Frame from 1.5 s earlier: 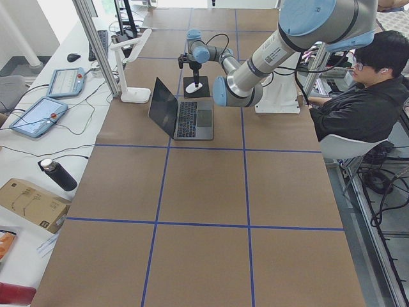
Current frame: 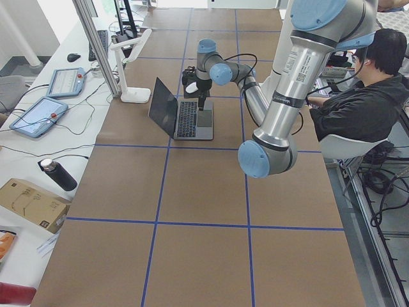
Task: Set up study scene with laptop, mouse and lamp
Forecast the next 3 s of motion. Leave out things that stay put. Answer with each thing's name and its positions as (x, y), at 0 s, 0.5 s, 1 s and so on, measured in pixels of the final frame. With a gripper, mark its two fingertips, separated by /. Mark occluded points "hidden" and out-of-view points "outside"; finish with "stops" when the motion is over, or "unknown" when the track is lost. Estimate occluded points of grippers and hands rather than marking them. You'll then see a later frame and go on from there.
robot's left gripper: (201, 110)/(204, 99) (180, 142)/(186, 129) (167, 185)/(176, 168) (176, 220)/(182, 198) (184, 228)/(187, 205) stops

